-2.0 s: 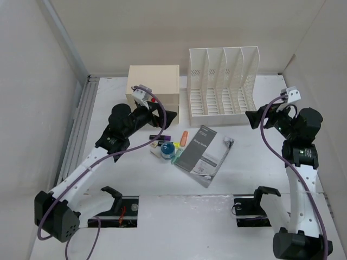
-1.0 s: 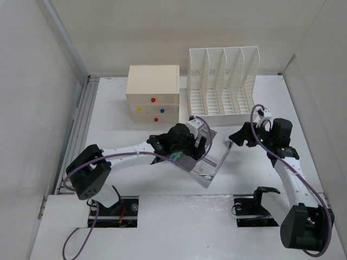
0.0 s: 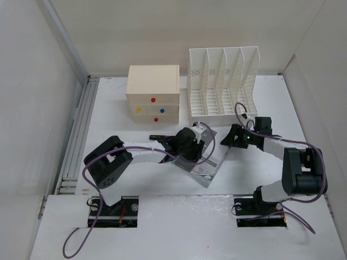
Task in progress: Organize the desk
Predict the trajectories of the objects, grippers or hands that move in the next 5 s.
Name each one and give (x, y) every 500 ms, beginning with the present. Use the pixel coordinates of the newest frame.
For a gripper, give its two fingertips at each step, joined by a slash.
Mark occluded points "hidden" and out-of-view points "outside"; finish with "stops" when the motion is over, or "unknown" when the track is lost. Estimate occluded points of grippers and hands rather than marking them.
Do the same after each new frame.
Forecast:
grey setup guide booklet: (204, 156) (205, 157) (214, 140) (222, 107) (228, 85) (223, 83) (216, 87) (217, 86) (218, 88) stops
robot's left gripper: (195, 152)/(201, 156) (202, 156)/(203, 156) (200, 134)/(213, 145) (182, 114)/(198, 129) (179, 115)/(196, 129) (179, 115)/(196, 128) (179, 115)/(195, 129) (180, 116)/(197, 130) (181, 117)/(197, 130) (181, 117)/(198, 130) (162, 106)/(171, 108)
robot's right gripper: (221, 143)/(229, 144) (217, 143)/(217, 143) (228, 123)/(229, 123) (234, 93)/(235, 92) (242, 68)/(243, 67) (224, 66)/(225, 66) (211, 74)/(212, 73) (214, 76)/(215, 76) (219, 88)/(220, 88) (209, 92)/(227, 88) (227, 85)/(227, 85)

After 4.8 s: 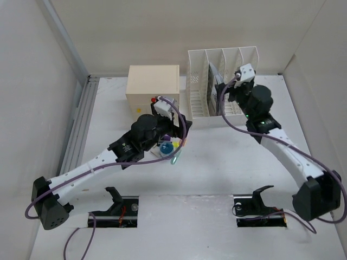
wide cream drawer with red knob: (153, 97) (153, 97) (153, 97) (153, 97) (153, 99) (153, 103) (152, 107) stops
round blue jar: (168, 151) (168, 151) (168, 151) (168, 151) (168, 151) (168, 151) (168, 151) (168, 151) (168, 151) (166, 149) (165, 142)
robot's left gripper: (174, 113)/(190, 121) (157, 106)/(164, 106) (145, 105)/(155, 104) (149, 100)/(154, 99) (152, 100)/(155, 100) (152, 112)/(155, 112) (147, 127)/(164, 125) (123, 116)/(143, 113) (115, 115)/(136, 110) stops
robot's right gripper: (216, 84)/(234, 76) (218, 109)/(218, 109) (220, 111)/(220, 111) (219, 112)/(219, 112) (219, 112)/(219, 112) (219, 114)/(219, 114) (208, 129)/(213, 117) (184, 151)/(183, 135) (171, 158)/(169, 141) (165, 153)/(164, 141) (167, 153)/(167, 141)

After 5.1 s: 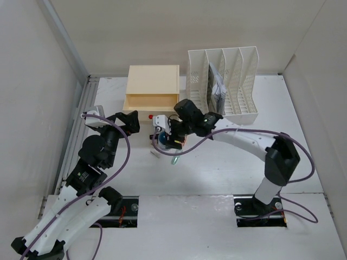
wide cream drawer with red knob: (151, 107) (151, 107) (151, 107) (151, 107) (151, 107) (151, 107) (151, 107) (151, 107) (152, 106) (153, 101) (153, 97)
round blue jar: (165, 140) (160, 122) (163, 100) (161, 98) hidden hidden hidden hidden hidden hidden hidden
robot's right gripper: (165, 147)/(164, 134) (160, 129)/(160, 114) (159, 106)/(166, 92) (158, 103)/(166, 91) (156, 106)/(164, 94) (156, 108)/(163, 96) (155, 109)/(163, 94) (154, 111)/(154, 111) (160, 115)/(160, 115) (161, 106)/(161, 106) (163, 100)/(163, 100)

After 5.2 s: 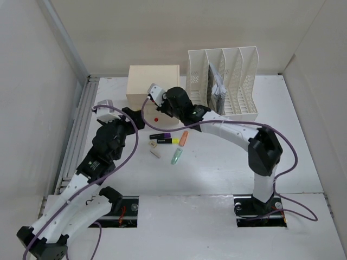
small cream drawer with yellow knob: (139, 109) (139, 109) (139, 109) (139, 110) (139, 112) (138, 118) stops
robot's left gripper: (126, 115)/(141, 111) (137, 125)/(144, 120) (132, 115)/(138, 109) (137, 111)/(139, 110) (138, 118)/(139, 117) (134, 135)/(142, 127) (131, 135)/(138, 129) (96, 123)/(103, 120) (97, 132)/(107, 128) stops
robot's right gripper: (165, 104)/(165, 103) (196, 94)/(197, 93) (198, 108)/(199, 107) (199, 108)/(199, 107) (197, 110)/(198, 109) (185, 127)/(186, 120) (172, 145)/(172, 140) (156, 159)/(156, 153) (153, 159)/(154, 153) (154, 155)/(155, 151) (154, 155)/(154, 153)

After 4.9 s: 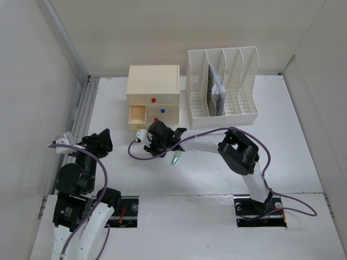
robot's right gripper: (154, 155)/(154, 154) (151, 148)/(151, 146) (132, 116)/(133, 114) (135, 116)/(136, 114) (136, 118)/(137, 117) (155, 138)/(155, 137) (152, 144)/(153, 140) (149, 148)/(153, 141) (151, 144)/(155, 138) (150, 146)/(154, 140) (153, 147)/(157, 140)

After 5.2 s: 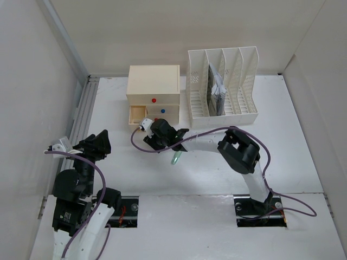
robot's right gripper: (153, 147)/(157, 141) (153, 147)/(155, 143) (149, 148)/(153, 143) (151, 147)/(152, 145) (160, 151)/(162, 148) (151, 132)/(153, 130) (133, 105)/(135, 102) (133, 118)/(137, 111) (137, 114)/(137, 114) (131, 133)/(131, 133) (139, 118)/(139, 118)

